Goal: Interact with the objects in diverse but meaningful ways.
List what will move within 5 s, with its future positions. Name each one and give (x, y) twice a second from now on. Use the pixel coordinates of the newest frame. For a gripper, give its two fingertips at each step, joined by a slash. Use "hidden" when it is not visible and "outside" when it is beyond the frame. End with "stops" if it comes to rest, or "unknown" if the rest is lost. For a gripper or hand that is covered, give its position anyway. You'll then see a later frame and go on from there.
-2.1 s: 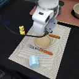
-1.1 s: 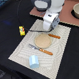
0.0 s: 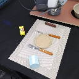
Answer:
gripper: (54, 11)/(59, 5) (49, 9)/(55, 4) (43, 12)/(52, 8) (38, 16)/(48, 13) (33, 21)/(44, 19) (27, 27)/(39, 26) (22, 30)/(33, 29) (18, 28)/(29, 28) (17, 27)/(27, 26) (15, 28)/(25, 27) (15, 29)/(25, 28)

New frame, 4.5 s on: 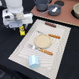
yellow butter box: (22, 31) (22, 31) (22, 31) (21, 31) (21, 28) (21, 25) (22, 24) (23, 31) (24, 38) (22, 45) (18, 49)
gripper: (15, 28)/(25, 27) (15, 29)/(25, 28) (16, 30)/(26, 29) (19, 30)/(23, 29) (19, 29)/(23, 29) (19, 23)/(24, 23) (19, 22)/(24, 22) (21, 29)/(25, 29) (23, 36)/(28, 36) (20, 43)/(25, 42) (14, 47)/(19, 46)

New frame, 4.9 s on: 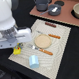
yellow butter box: (17, 49) (18, 52) (21, 54) (21, 54) (21, 54) (21, 54) (21, 54) (21, 54) (21, 54) hidden hidden
gripper: (15, 46)/(20, 46) (16, 50)/(21, 49) (18, 53)/(23, 52) (15, 51)/(26, 49) (13, 48)/(27, 45) (12, 49)/(25, 42) (11, 53)/(20, 42) (9, 58)/(14, 45) (13, 62)/(18, 49) (19, 64)/(23, 51) (26, 67)/(29, 53)

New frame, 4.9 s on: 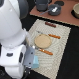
gripper: (24, 67)/(28, 53) (30, 67)/(32, 54) (34, 64)/(35, 51) (33, 64)/(35, 52) (33, 63)/(34, 53) (34, 62)/(35, 54) (34, 59)/(34, 51) (30, 53)/(30, 45) (28, 48)/(28, 40) (28, 43)/(28, 36) (31, 39)/(30, 32)

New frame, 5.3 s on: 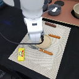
light blue carton: (33, 35) (31, 32) (30, 29) (28, 27) (26, 28) hidden hidden hidden (21, 33) stops
gripper: (33, 37)/(32, 30) (35, 32)/(34, 26) (32, 29)/(31, 23) (29, 28)/(27, 23) (26, 29)/(25, 24) (24, 32)/(23, 27) (23, 34)/(22, 29) (22, 36)/(22, 29) (23, 36)/(23, 28) (28, 29)/(28, 21) (29, 30)/(34, 22)

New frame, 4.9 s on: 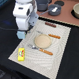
gripper: (29, 30)/(33, 22) (32, 33)/(39, 25) (40, 30)/(48, 23) (47, 24)/(54, 18) (50, 21)/(55, 15) (50, 23)/(54, 17) (50, 24)/(54, 18) (50, 24)/(54, 18) (49, 25)/(54, 19) (48, 27)/(53, 21) (47, 28)/(52, 22)

